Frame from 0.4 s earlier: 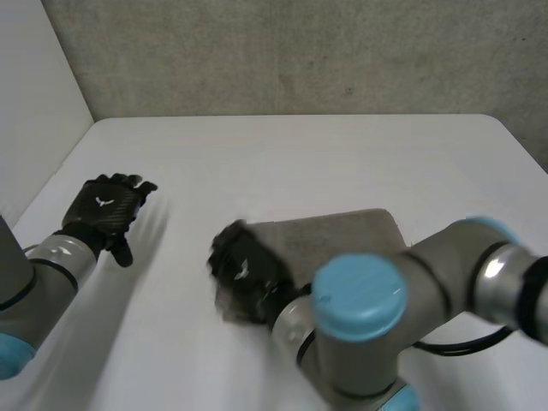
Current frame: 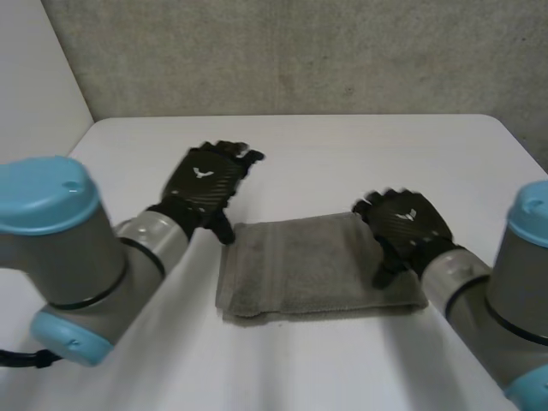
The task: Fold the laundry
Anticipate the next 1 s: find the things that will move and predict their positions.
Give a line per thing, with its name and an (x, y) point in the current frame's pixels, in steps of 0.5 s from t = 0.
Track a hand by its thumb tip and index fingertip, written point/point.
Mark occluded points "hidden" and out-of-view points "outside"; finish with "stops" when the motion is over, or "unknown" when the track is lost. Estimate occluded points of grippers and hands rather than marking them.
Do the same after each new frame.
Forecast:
gray towel: (317, 267) (313, 265) (271, 265)
left hand: (229, 241)/(261, 156) (236, 311)/(263, 232) (158, 271)/(177, 182)
right hand: (378, 284)/(355, 209) (396, 274)/(395, 239) (209, 312)/(190, 294)

